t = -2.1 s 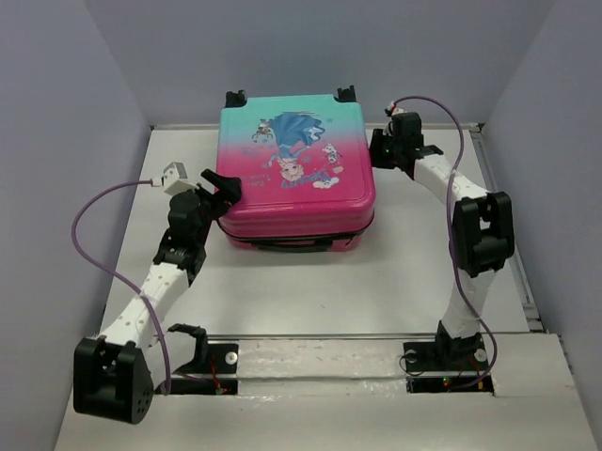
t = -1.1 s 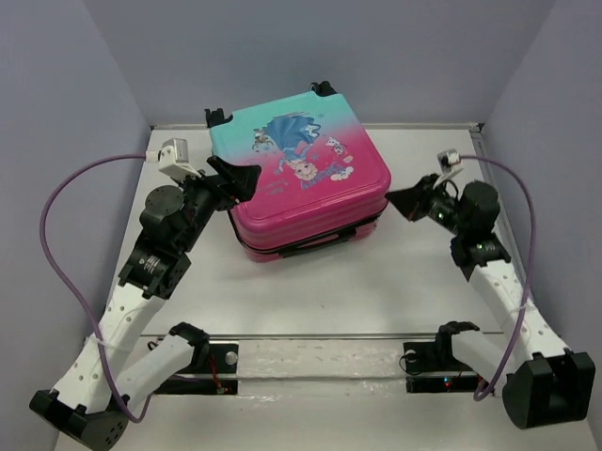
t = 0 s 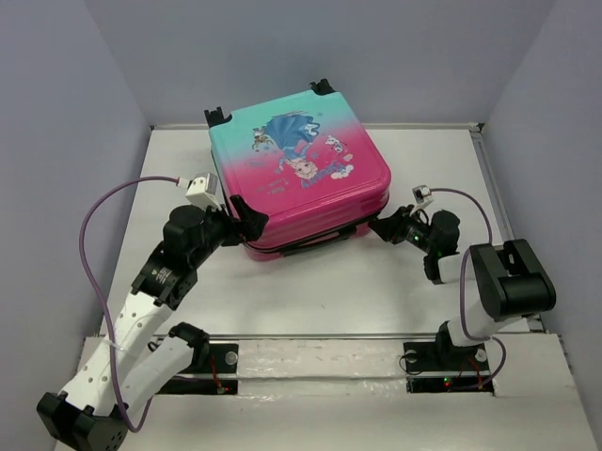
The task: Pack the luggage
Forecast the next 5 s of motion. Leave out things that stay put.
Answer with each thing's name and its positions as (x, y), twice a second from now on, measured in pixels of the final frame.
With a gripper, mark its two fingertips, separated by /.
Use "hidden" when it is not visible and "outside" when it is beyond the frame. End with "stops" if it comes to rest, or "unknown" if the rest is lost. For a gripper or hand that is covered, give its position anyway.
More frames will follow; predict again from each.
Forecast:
pink and teal suitcase: (299, 172) (305, 171) (323, 173) (325, 178) (322, 188) (322, 188) (321, 188) (290, 184) (276, 198) (286, 194) (285, 179)
robot's left gripper: (239, 219)/(267, 216) (243, 215)/(270, 211) (266, 203)/(293, 199) (228, 142)/(255, 131) (222, 146)/(242, 130) (234, 135)/(251, 117) (237, 129)/(244, 118) (181, 170)/(186, 156) (154, 180)/(161, 166) (169, 181)/(186, 159) (229, 197)/(252, 197)
robot's right gripper: (367, 222)/(371, 221) (355, 231)/(355, 230) (277, 258)/(277, 258) (286, 278)/(286, 278) (291, 292)/(292, 292) (292, 293)/(292, 293) (295, 293)/(295, 293) (317, 271)/(317, 271) (293, 303)/(293, 303) (322, 282)/(322, 282) (339, 239)/(339, 239)

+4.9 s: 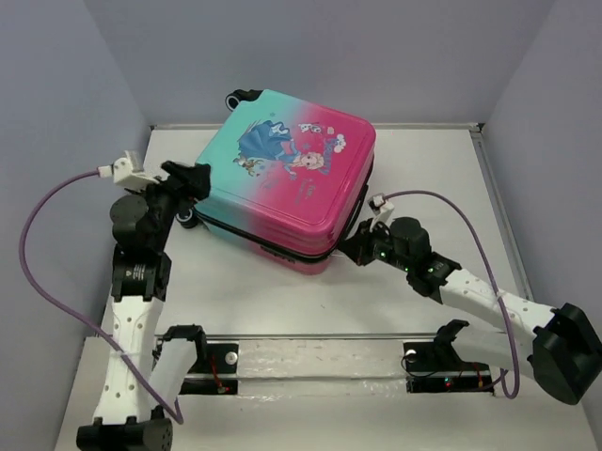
robot's left gripper: (182, 176)/(207, 165) (281, 269)/(301, 275) (285, 257)/(306, 261) (291, 251)/(310, 255) (317, 243)/(336, 245) (247, 185)/(273, 180) (184, 183)/(204, 164) (187, 165)/(201, 143) (194, 157)/(200, 141) (194, 166)/(201, 151) (189, 193)/(198, 179)
robot's right gripper: (337, 245)/(337, 245) (337, 257)/(344, 253) (322, 263)/(330, 255) (322, 265)/(322, 264) (314, 261)/(314, 261) (310, 260)/(310, 260) (309, 261)/(309, 261) (308, 263)/(308, 263) (307, 263)/(308, 263) (299, 260)/(299, 260) (288, 254)/(288, 254)

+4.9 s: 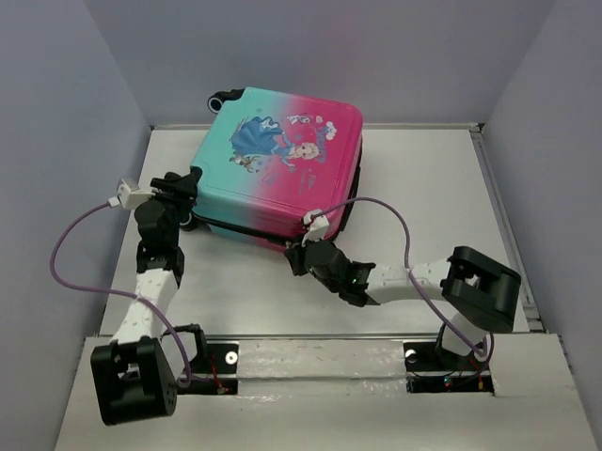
pink and teal suitcase: (277, 168) (301, 173) (326, 177) (333, 182) (334, 183) (326, 177) (324, 175) (322, 175) (322, 175) (329, 162) (335, 156)
robot's left gripper: (186, 190)/(194, 176) (233, 198)/(243, 186) (247, 209)/(258, 198) (251, 213)/(251, 213) (254, 223)/(254, 223) (272, 227)/(272, 227) (237, 201)/(265, 200) (220, 194)/(252, 193) (249, 182)/(274, 184) (273, 189)/(296, 193) (322, 235)/(342, 243)
robot's right gripper: (283, 252)/(283, 252) (300, 255)/(300, 255) (253, 252)/(254, 251) (287, 261)/(310, 241) (407, 163)/(435, 173) (381, 145)/(400, 150) (368, 111)/(386, 114) (398, 158)/(399, 158) (381, 209)/(401, 214) (369, 198)/(386, 204) (360, 195)/(374, 201)

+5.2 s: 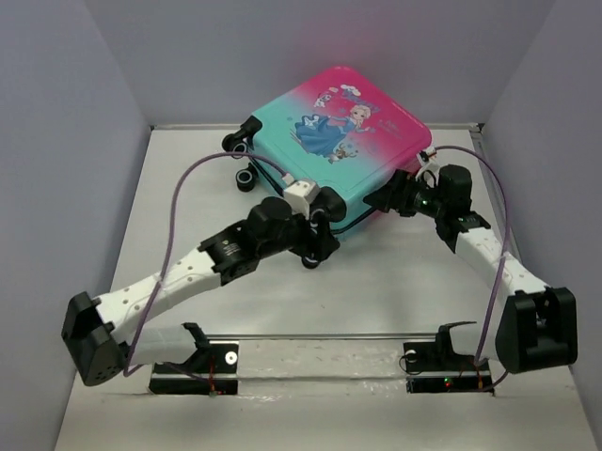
pink and teal suitcase: (338, 156) (338, 155) (338, 155) (337, 155) (340, 159) (344, 166) (346, 168) (345, 166) stops
robot's left gripper: (314, 231)/(338, 241) (238, 171)/(265, 165) (223, 158)/(250, 149) (221, 161)/(249, 154) (221, 153)/(248, 148) (239, 174)/(267, 176) (238, 182)/(265, 184) (225, 173)/(256, 174) (233, 178)/(263, 179) (248, 178)/(266, 180) (247, 167)/(263, 166)
robot's right gripper: (364, 198)/(381, 201) (320, 230)/(339, 228) (297, 221)/(317, 224) (296, 215)/(308, 219) (320, 231)/(331, 232) (352, 249)/(367, 247) (353, 245)/(368, 242) (357, 241)/(371, 239) (360, 236)/(374, 233) (359, 233)/(372, 231) (360, 236)/(378, 229)

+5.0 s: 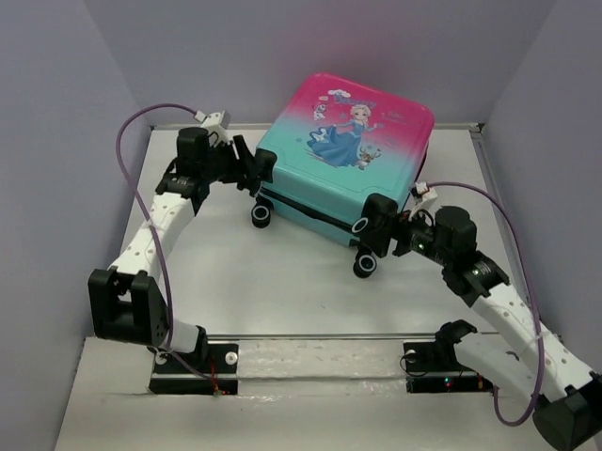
robot's left gripper: (247, 167)/(263, 165) (243, 152)/(270, 152) (333, 230)/(360, 249) (360, 230)/(386, 248) (368, 230)/(395, 246) (370, 224)/(387, 232) (367, 223)/(383, 228) (365, 222)/(380, 226) (362, 221)/(377, 224) (361, 219)/(376, 222) (362, 215)/(377, 218)
robot's right gripper: (360, 236)/(378, 229) (368, 240)/(390, 237) (405, 209)/(433, 215) (406, 217)/(436, 223) (408, 224)/(431, 229) (408, 232)/(413, 233) (385, 241)/(397, 243) (386, 230)/(394, 231) (375, 229)/(383, 227) (368, 233)/(371, 231) (372, 233)/(372, 233)

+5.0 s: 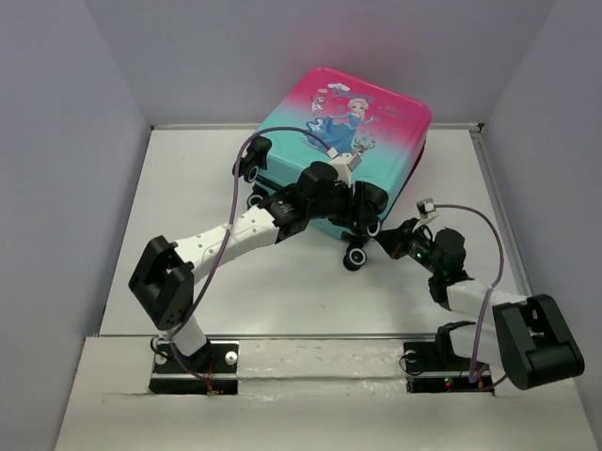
pink and teal suitcase: (341, 156) (343, 154) (348, 156) (348, 158) (348, 158) (348, 158) (350, 160) (352, 169) (347, 174) stops
robot's left gripper: (362, 215)/(377, 218) (374, 212)/(390, 212) (374, 200)/(402, 205) (216, 174)/(249, 169) (234, 176)/(264, 179) (242, 174)/(268, 178) (252, 176)/(268, 178) (282, 211)/(297, 211) (276, 222)/(291, 220) (274, 224)/(289, 223) (280, 229)/(295, 229)
robot's right gripper: (372, 233)/(372, 233) (353, 235)/(353, 235) (350, 234)/(350, 234) (344, 239)/(344, 239) (343, 239)/(343, 239) (343, 239)/(343, 239) (345, 237)/(345, 237) (293, 234)/(293, 234) (262, 279)/(276, 266) (386, 180)/(417, 184) (392, 161)/(416, 168)

